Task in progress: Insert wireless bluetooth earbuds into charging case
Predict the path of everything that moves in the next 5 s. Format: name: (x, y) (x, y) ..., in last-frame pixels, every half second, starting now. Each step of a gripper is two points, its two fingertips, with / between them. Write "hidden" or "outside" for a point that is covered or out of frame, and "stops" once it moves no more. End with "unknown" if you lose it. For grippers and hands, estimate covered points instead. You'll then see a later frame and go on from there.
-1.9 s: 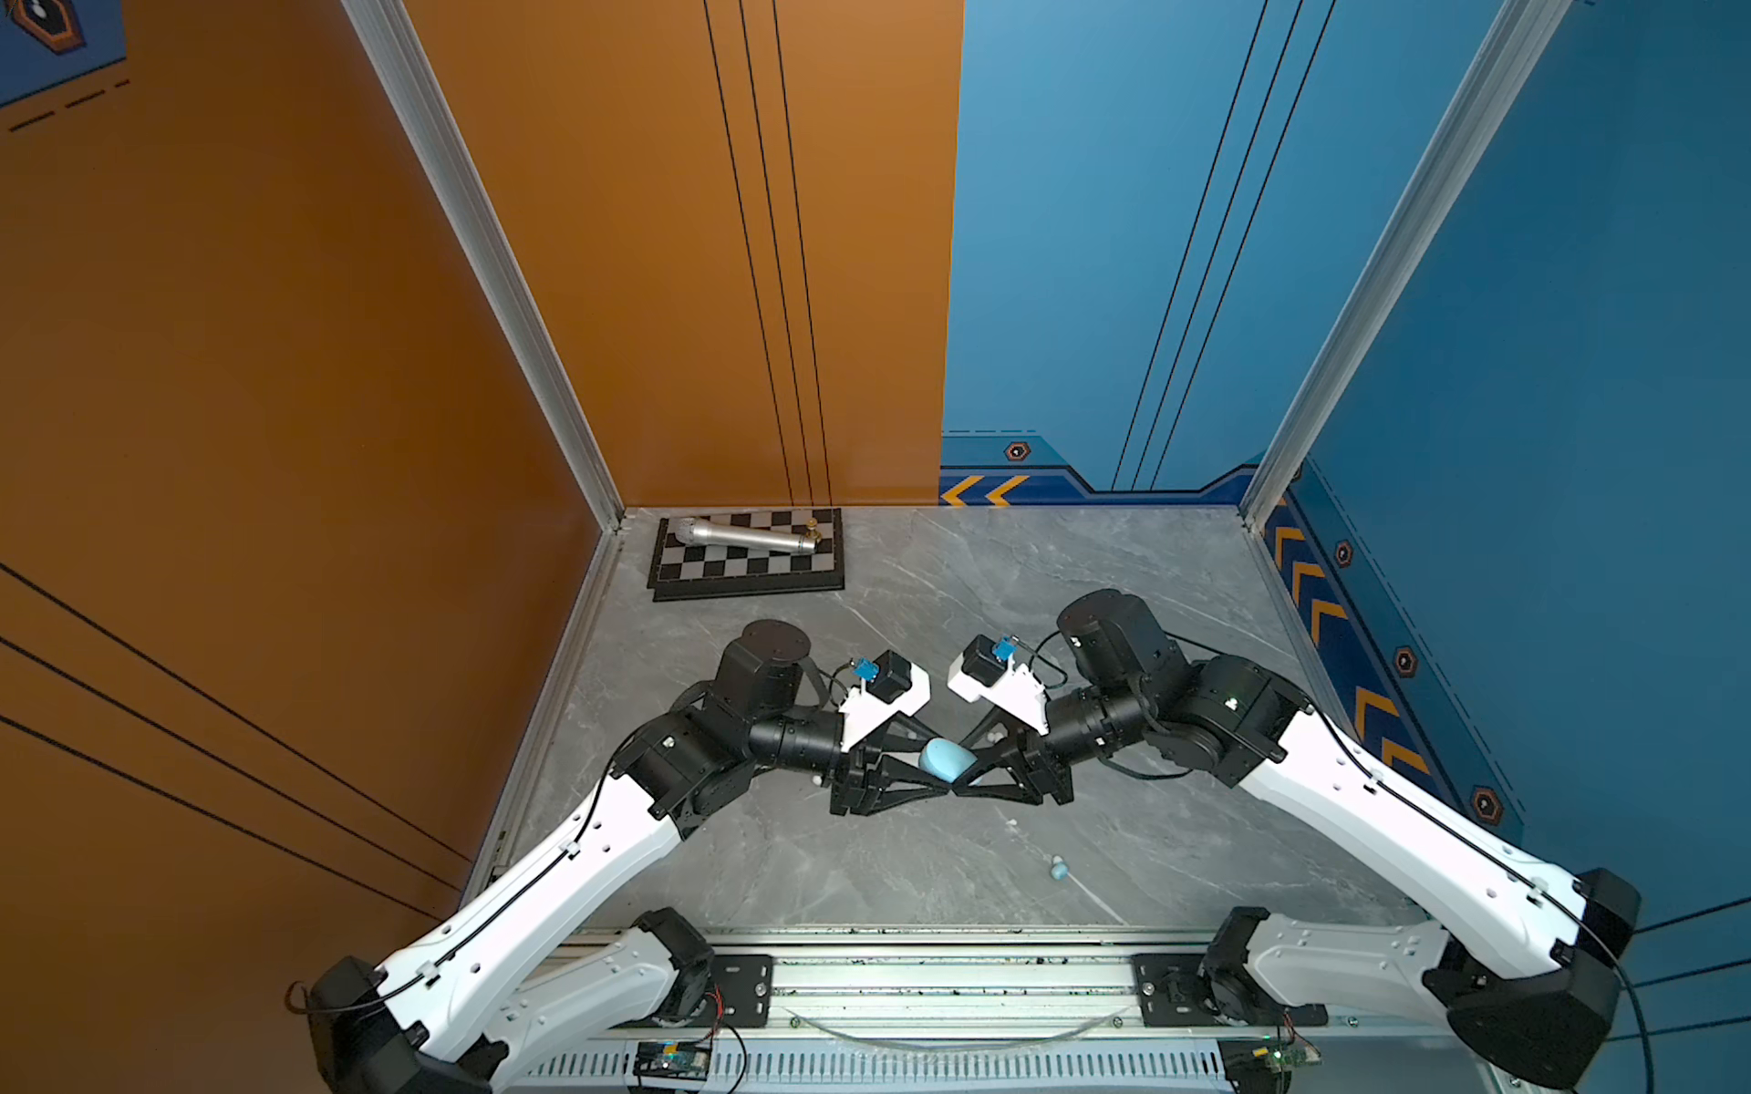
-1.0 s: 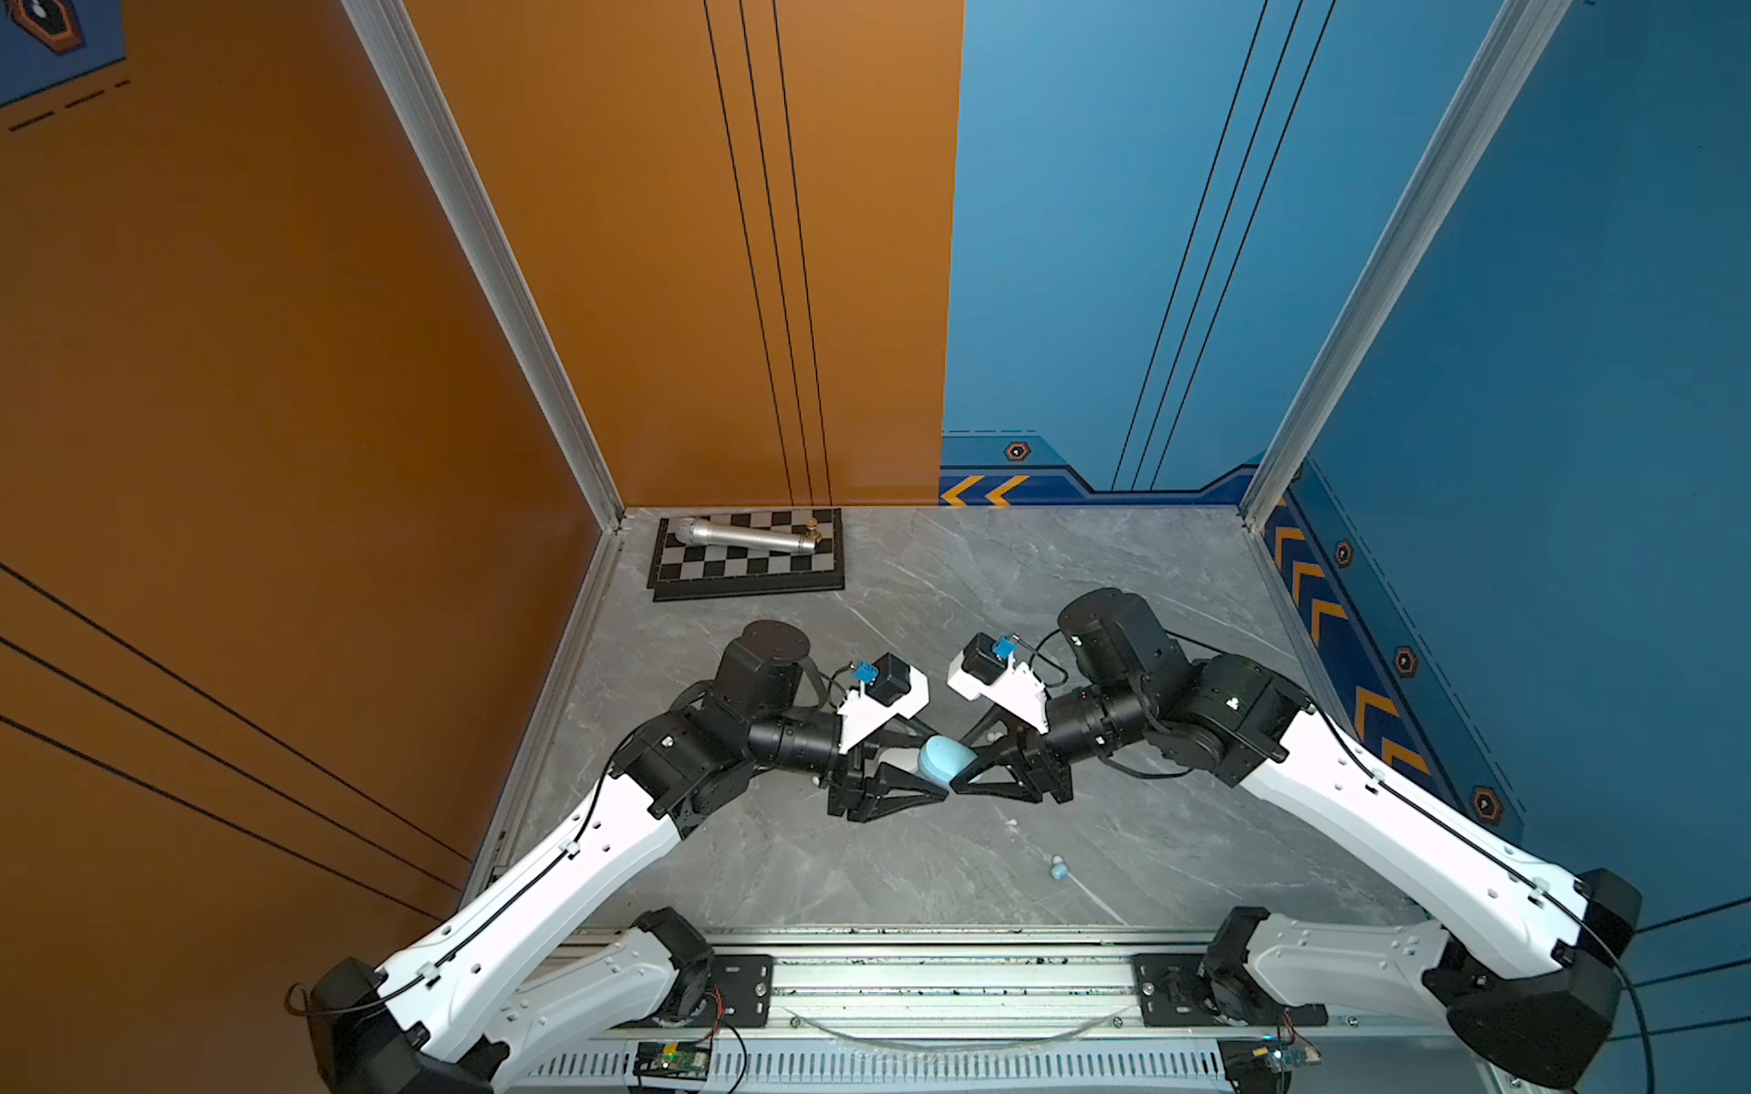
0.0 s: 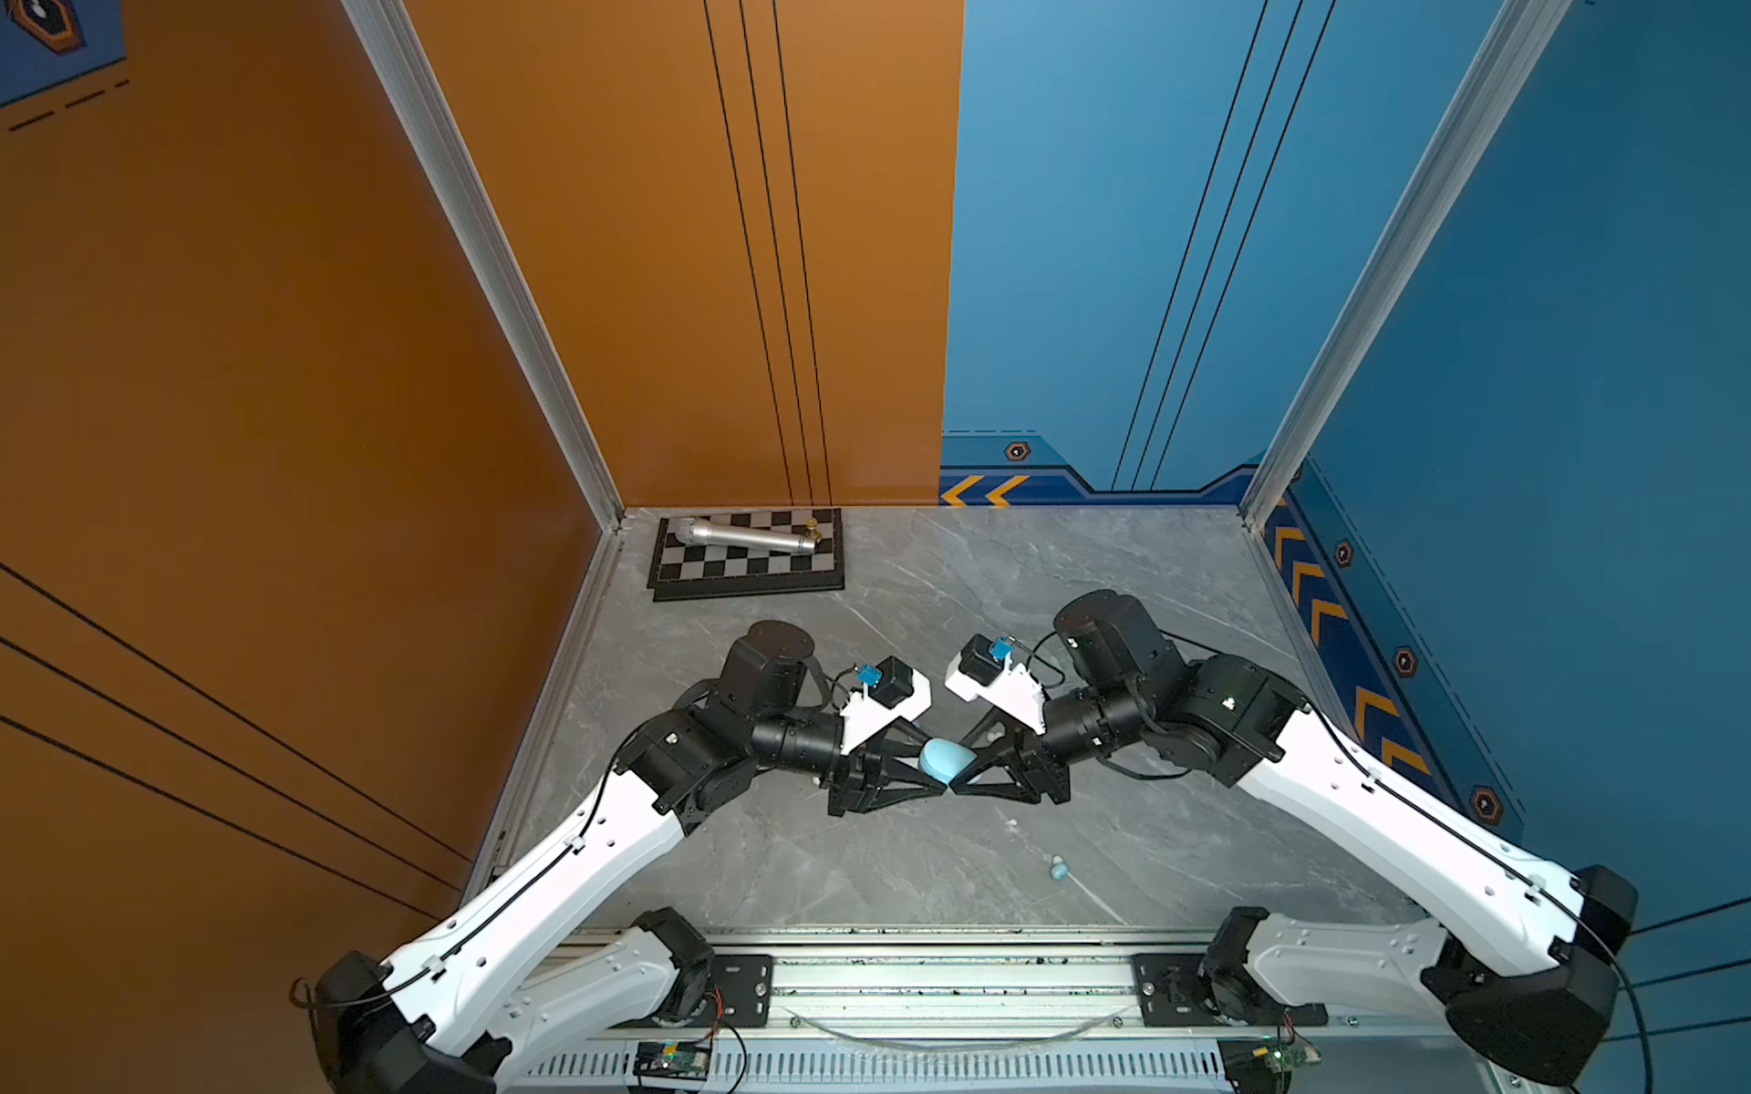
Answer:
light blue charging case: (947, 760) (947, 754) (952, 746) (958, 733) (963, 733) (958, 741) (954, 738) (949, 724) (942, 725) (938, 737) (935, 749)
robot's left gripper: (941, 754)/(943, 788) (939, 749)/(943, 782) (940, 746)/(944, 777) (942, 731)/(949, 768) (910, 682)/(932, 743) (938, 670)/(956, 717) (947, 690)/(956, 714) (953, 696)/(955, 702) (925, 704)/(929, 709) (931, 709)/(935, 713) (926, 722)/(929, 727)
robot's right gripper: (954, 783)/(958, 757) (952, 762)/(962, 726) (957, 735)/(968, 713) (968, 718)/(970, 714) (976, 717)/(978, 712) (970, 725)/(972, 719) (968, 723)/(970, 718) (963, 715)/(978, 690) (1073, 670)/(1110, 674) (1076, 822)/(1115, 846) (1015, 800)/(1050, 768)

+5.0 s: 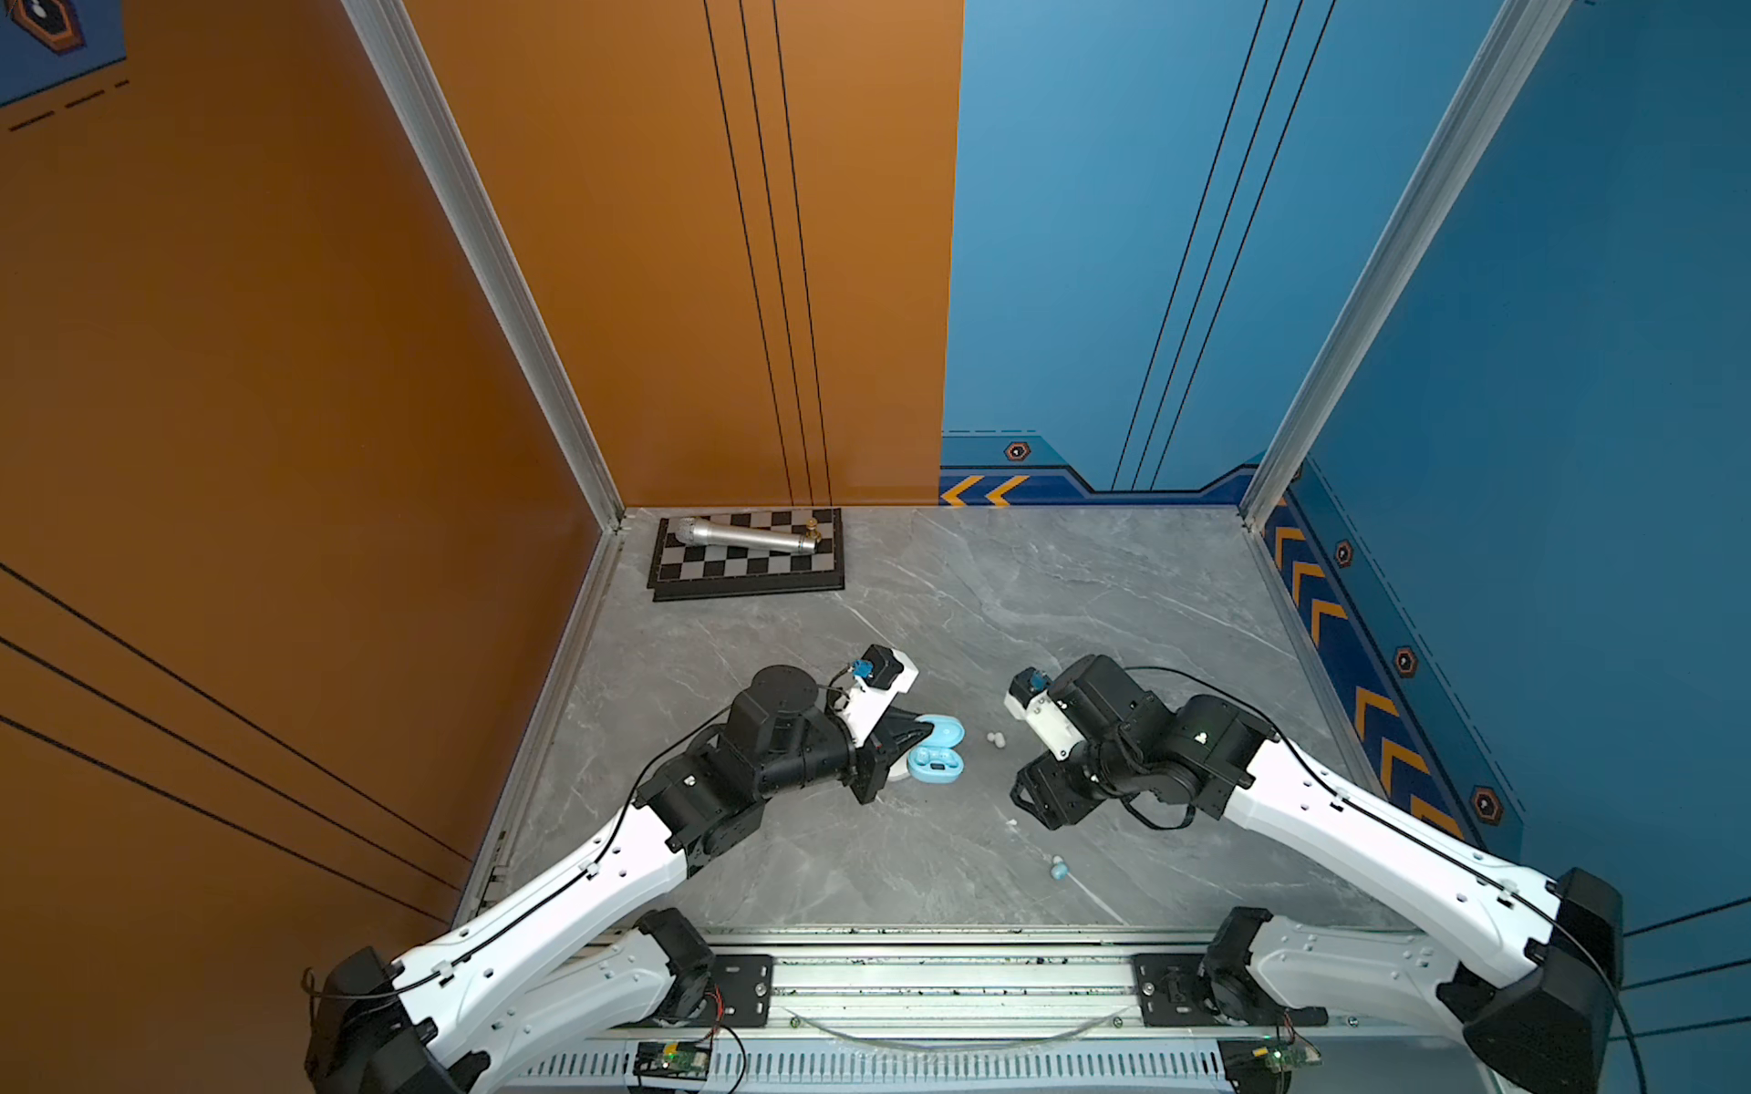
light blue charging case: (936, 749) (922, 751) (908, 752) (903, 749) (901, 749) (911, 736) (944, 715) (971, 700) stops
light blue earbud: (1056, 867) hidden hidden hidden hidden (1012, 760) (1008, 714) (996, 691) (986, 701) stops
robot's left gripper: (926, 722)/(930, 726) (905, 731)/(909, 735) (894, 726)/(898, 731) (890, 724)/(893, 728) (887, 725)/(891, 729) (896, 714)/(899, 718) (933, 693)/(936, 697) (962, 678)/(966, 682) stops
robot's right gripper: (1015, 799)/(1053, 771) (1074, 885)/(1053, 829) (1079, 895)/(1055, 850) (1068, 886)/(1052, 859) (1056, 867)/(1049, 856) (1019, 784)/(1022, 775) (1013, 721)/(1019, 719) (996, 699)/(1002, 700) (990, 704)/(995, 704) stops

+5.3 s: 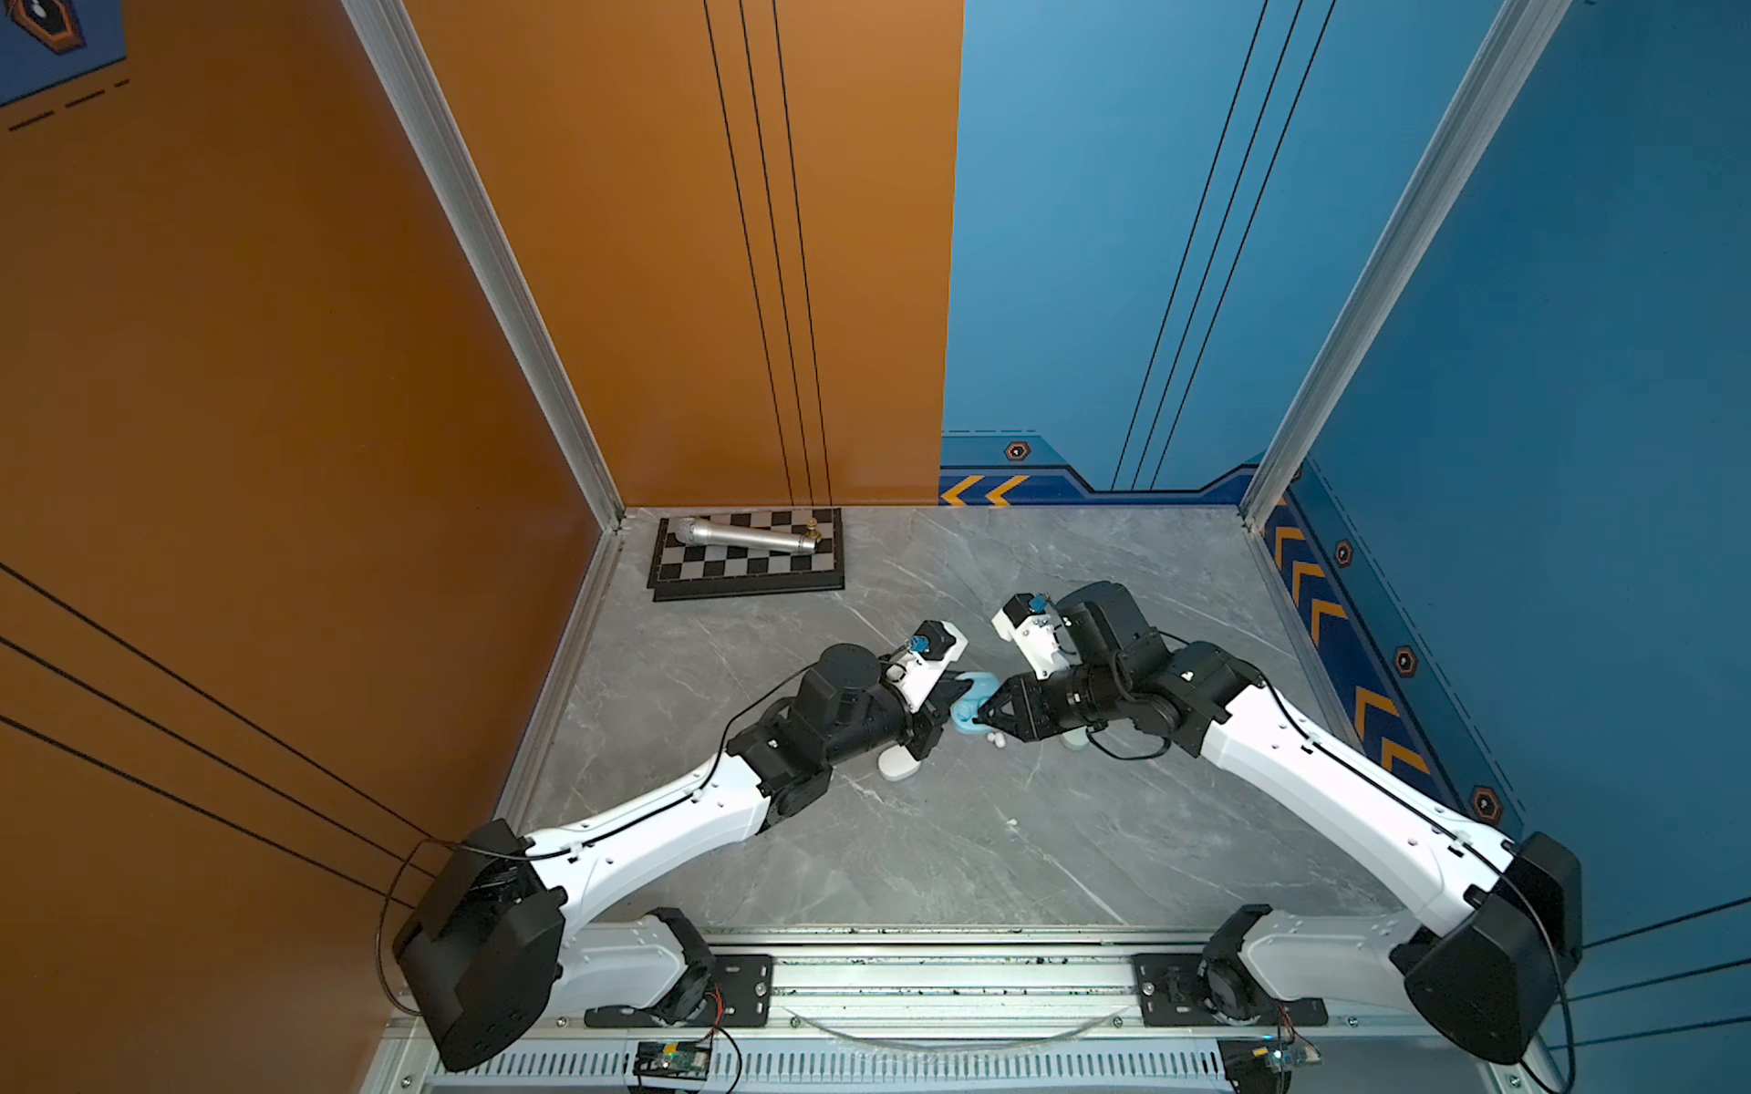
light blue charging case: (977, 703) (982, 700) (983, 695) (985, 690) (986, 686) (988, 682) (988, 674) (983, 673) (967, 666) (891, 645) (811, 675)
light blue earbud: (977, 714) hidden hidden hidden hidden (996, 699) (996, 691) (994, 689) (980, 680) (907, 654) (828, 681)
robot's left gripper: (967, 679)/(970, 683) (971, 674)/(975, 679) (973, 672)/(977, 676) (975, 667)/(979, 671) (974, 665)/(978, 670) (976, 661)/(980, 666) (975, 651)/(979, 655) (973, 651)/(977, 655) (959, 645)/(963, 649) (876, 630)/(881, 632) (784, 661)/(790, 662)
robot's right gripper: (980, 717)/(990, 714) (977, 708)/(994, 704) (979, 702)/(998, 697) (981, 691)/(1001, 687) (1002, 676)/(1023, 674) (993, 679)/(1013, 678) (995, 673)/(1010, 674) (997, 670)/(1015, 670) (999, 663)/(1021, 669) (1008, 673)/(1031, 681) (892, 696)/(918, 698)

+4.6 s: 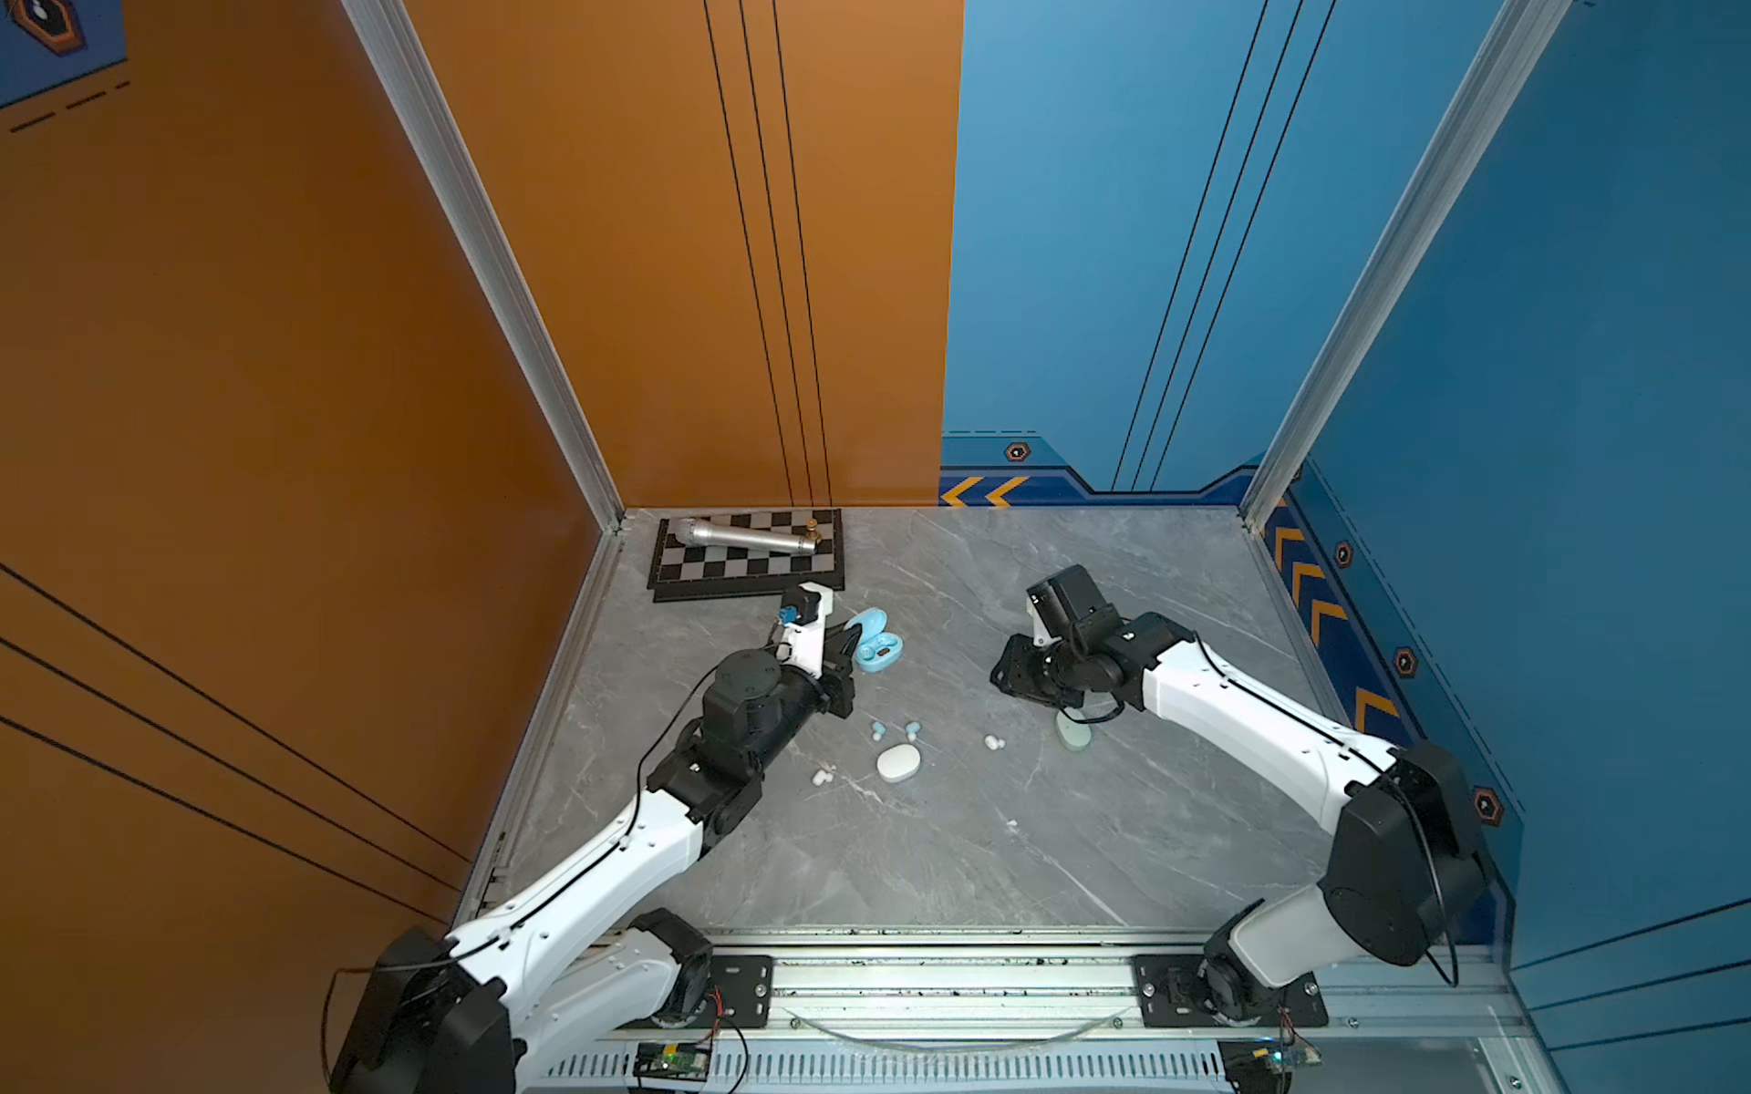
light blue charging case: (873, 640) (796, 684) (785, 708) (788, 714) (793, 714) (827, 710) (873, 692) (896, 681) stops
light blue earbud: (889, 648) (813, 689) (802, 717) (804, 719) (810, 719) (843, 717) (888, 702) (910, 692) stops
robot's left gripper: (855, 626)/(860, 628) (775, 671)/(781, 672) (764, 699)/(769, 700) (769, 705)/(774, 705) (772, 704)/(778, 705) (800, 699)/(805, 701) (866, 671)/(871, 674) (882, 661)/(886, 664) stops
robot's right gripper: (993, 676)/(1017, 684) (875, 708)/(901, 707) (859, 720)/(881, 712) (871, 726)/(884, 720) (874, 725)/(881, 721) (901, 664)/(908, 663) (915, 674)/(922, 672) (917, 677)/(925, 675) (918, 667)/(925, 666) (912, 673)/(924, 671) (905, 674)/(920, 672)

